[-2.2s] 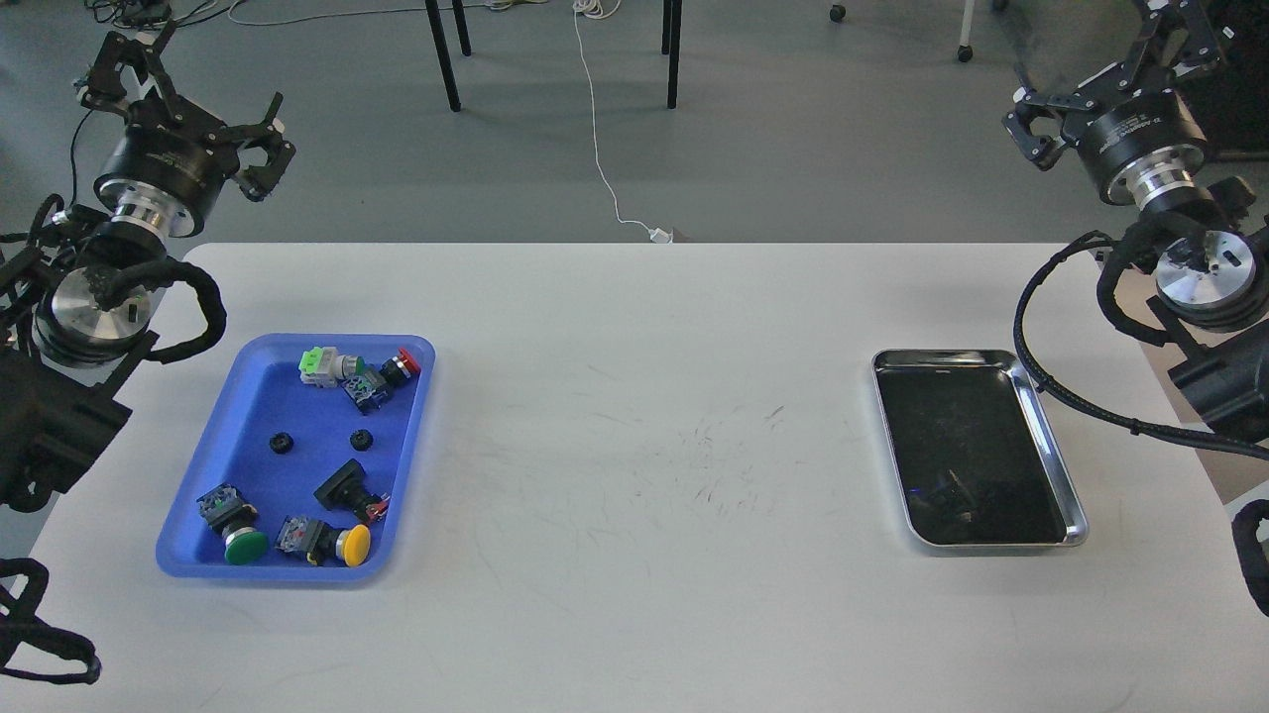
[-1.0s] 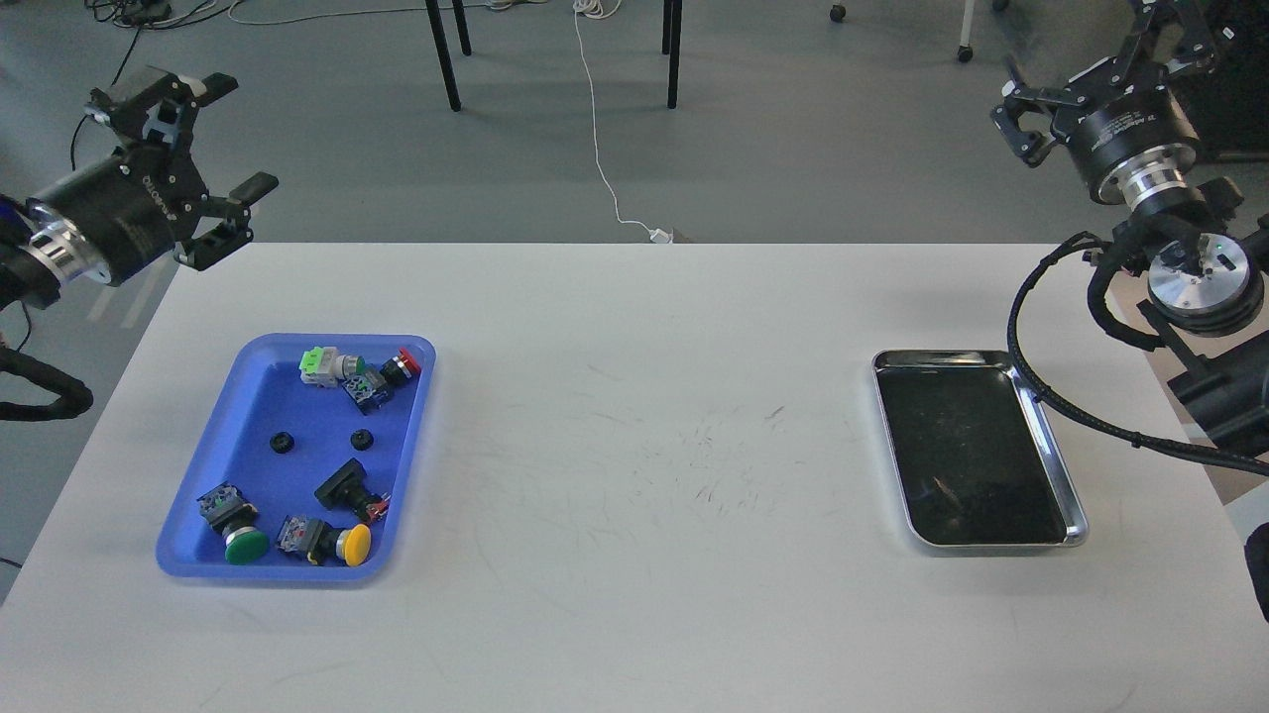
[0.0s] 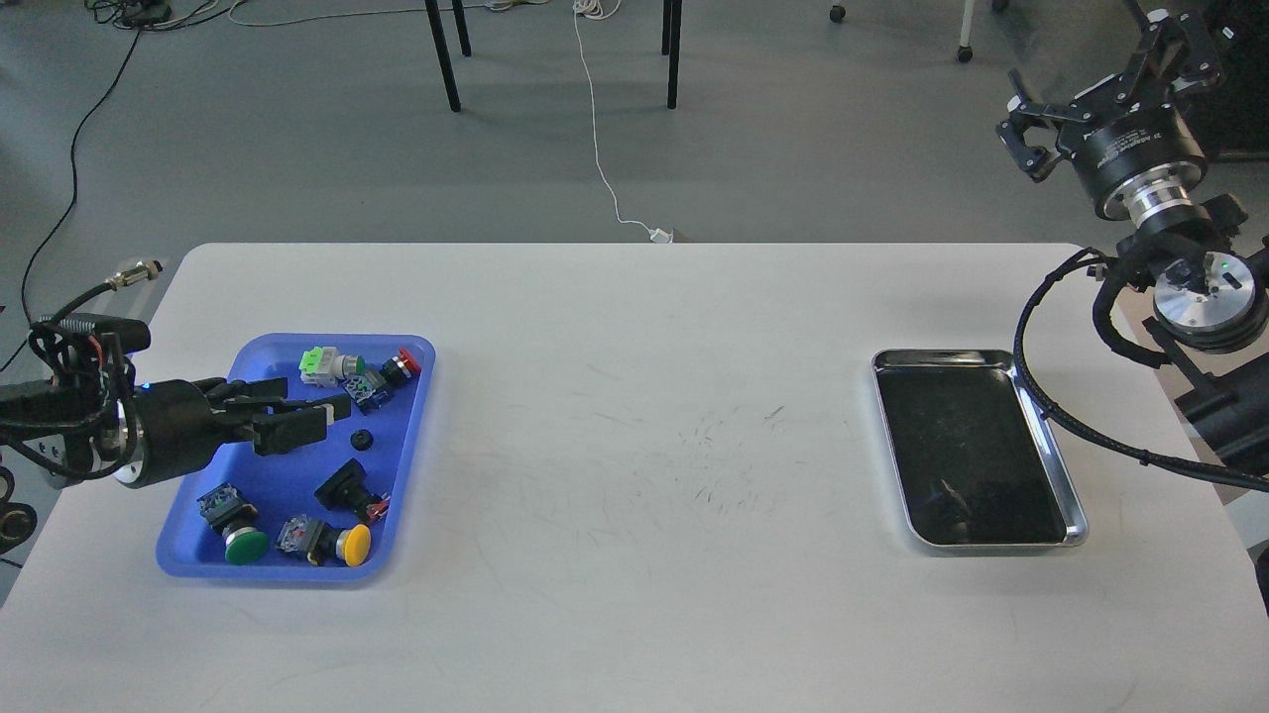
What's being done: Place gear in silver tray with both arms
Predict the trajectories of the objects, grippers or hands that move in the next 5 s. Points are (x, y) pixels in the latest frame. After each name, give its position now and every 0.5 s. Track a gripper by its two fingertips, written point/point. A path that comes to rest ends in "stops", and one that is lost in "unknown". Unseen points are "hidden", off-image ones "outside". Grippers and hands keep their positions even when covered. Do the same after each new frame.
small black gear: hidden (282, 444) (282, 444) (360, 369) (537, 347) (733, 441) (750, 496) stops
robot's left gripper: (345, 401)/(289, 388) (313, 456)/(268, 427) (288, 448)/(272, 439) (300, 407)/(293, 403) (543, 304)/(538, 297) (775, 480)/(771, 471) (762, 503)/(752, 482) (767, 467)/(737, 424) (630, 133)/(608, 191) outside/(369, 71) outside/(307, 55)
robot's right gripper: (1123, 2)/(1018, 69) outside/(1014, 34) outside/(1032, 28) outside/(1044, 27) outside/(1112, 7) outside outside outside outside/(1026, 4) (768, 108)/(815, 154) (654, 440)/(697, 387)

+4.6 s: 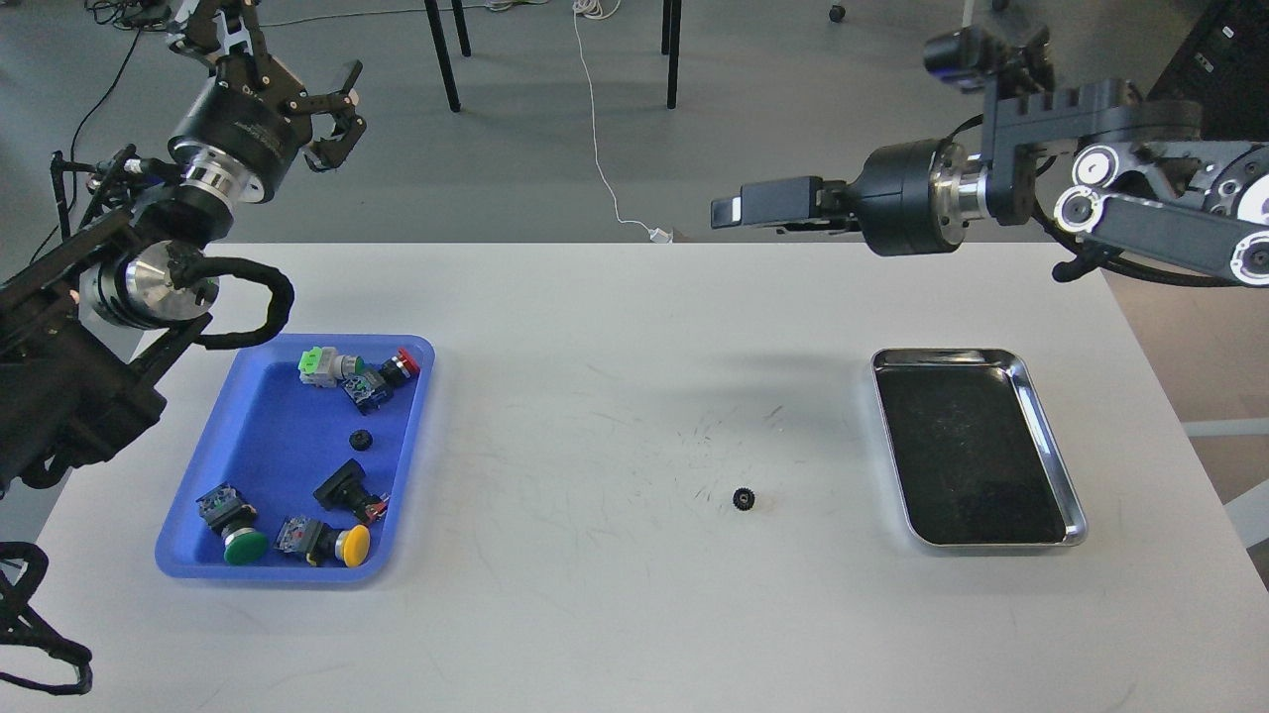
small black gear: (744, 499) (744, 499) (744, 499) (744, 499) (744, 499) (747, 497) (805, 448) (943, 443) (1013, 477) (997, 473) (991, 471)
robot's left gripper: outside/(346, 62) outside/(299, 53) outside/(283, 71) (188, 2)/(279, 80) (184, 1)/(275, 80) outside/(265, 78) outside/(260, 76) outside/(259, 76) outside/(262, 75) outside/(272, 75) (307, 46)/(336, 134)
robot's right gripper: (712, 231)/(771, 234) (658, 485)/(690, 421) (740, 492)/(756, 436) (757, 499)/(769, 451) (746, 512)/(757, 474) (753, 499)/(755, 493) (746, 449)/(747, 444) (958, 420)/(960, 414) (1004, 485)/(1018, 454) (928, 434)/(970, 383) (901, 80)/(957, 98)

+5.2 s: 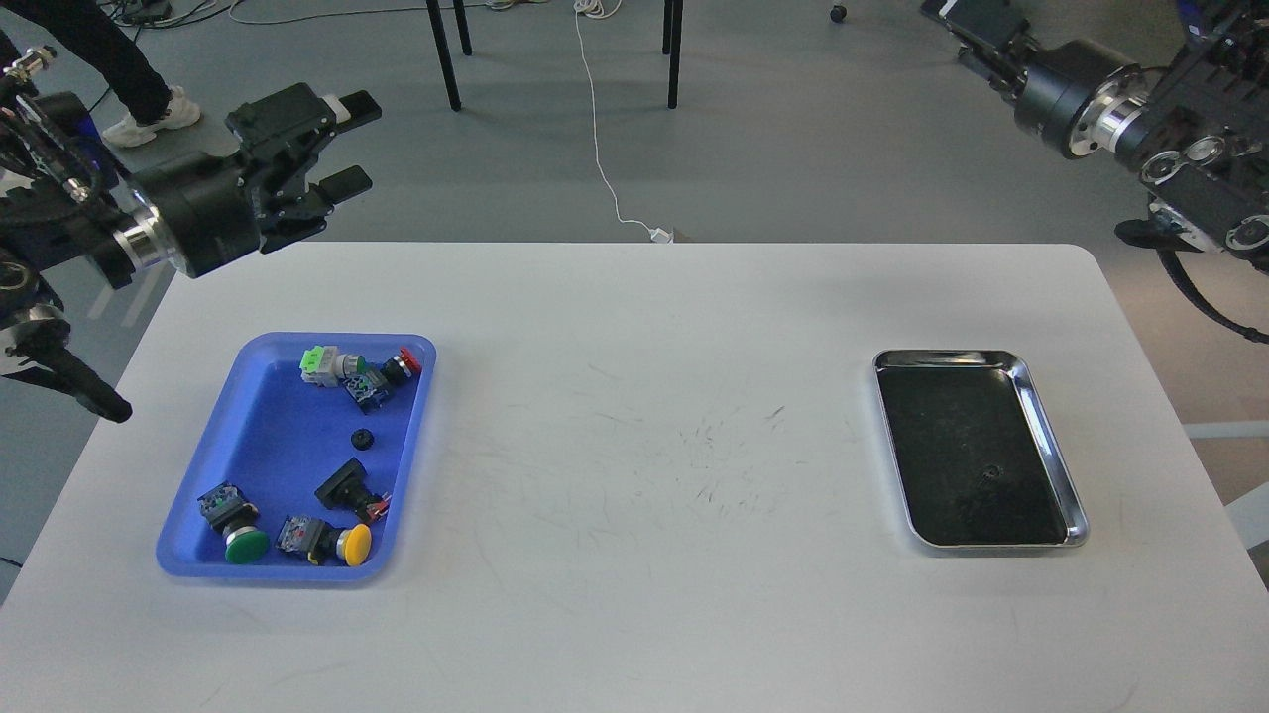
small black gear: (361, 440) (361, 440) (361, 440) (361, 440) (361, 440) (361, 440) (442, 420) (556, 392) (664, 390) (698, 441) (733, 491)
robot's left gripper: (363, 99)/(361, 170) (430, 346)/(374, 324) (417, 400)/(372, 377) (392, 432)/(355, 407) (378, 436)/(350, 417) (369, 444)/(352, 430) (364, 436)/(354, 428) (462, 355)/(453, 345) (686, 399)/(677, 388) (745, 522)/(738, 508) (771, 537)/(739, 480)
robot's right gripper: (925, 8)/(963, 56) outside/(1040, 53) (1092, 50)/(993, 113) (1094, 50)/(994, 115) (1085, 51)/(986, 117) (1080, 49)/(981, 115) (1078, 47)/(979, 113) outside/(1037, 42) outside outside outside

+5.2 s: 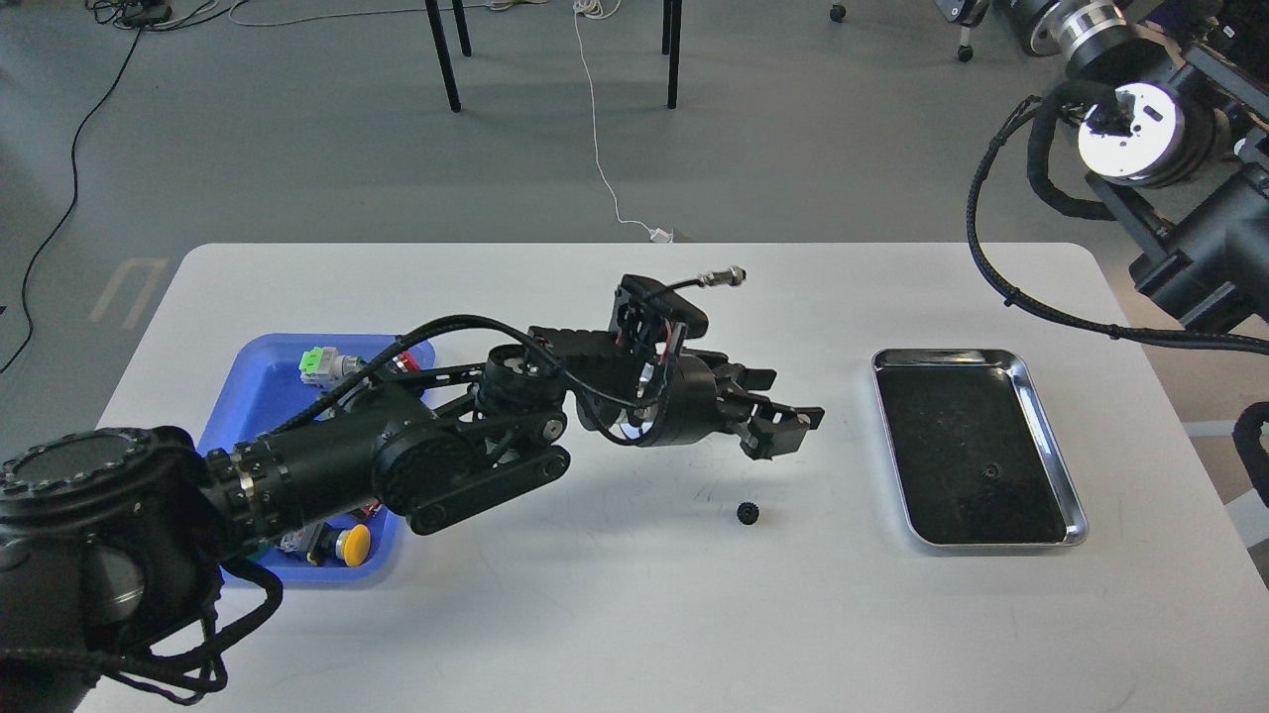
small black gear: (748, 513) (748, 513) (748, 513) (748, 513) (748, 513) hidden hidden (749, 498) (793, 439) (929, 405) (985, 423)
robot's left gripper: (819, 432)/(766, 387) (574, 39)/(588, 130) (205, 14)/(302, 84) (78, 39)/(192, 103) (60, 31)/(176, 97) (62, 33)/(178, 100) (54, 31)/(170, 98) (48, 35)/(164, 103) (38, 35)/(155, 103) (35, 29)/(154, 97) (35, 23)/(154, 92)
robot's right gripper: outside outside (616, 29)/(672, 82) (660, 381)/(703, 322) (700, 513)/(734, 451) (742, 540)/(765, 496) (742, 533)/(757, 500) (769, 519)/(773, 510) (765, 413)/(769, 404) (957, 411)/(963, 402) (978, 427)/(996, 399)

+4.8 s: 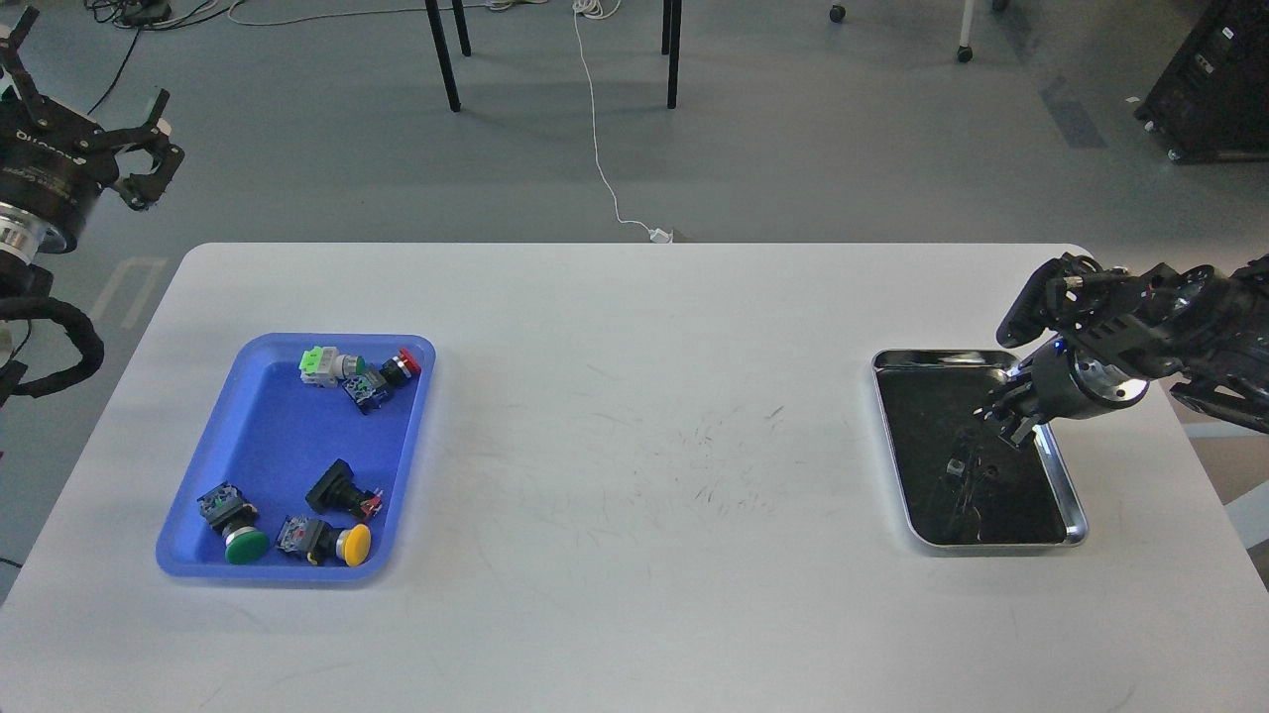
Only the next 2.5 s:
robot's left gripper: (35, 24)/(153, 93) (36, 23)/(154, 92) (60, 29)/(174, 98) (195, 53)/(294, 112) (284, 58)/(376, 112) unknown
robot's right gripper: (986, 424)/(999, 402) (947, 439)/(984, 384) (759, 154)/(820, 146) outside outside unknown

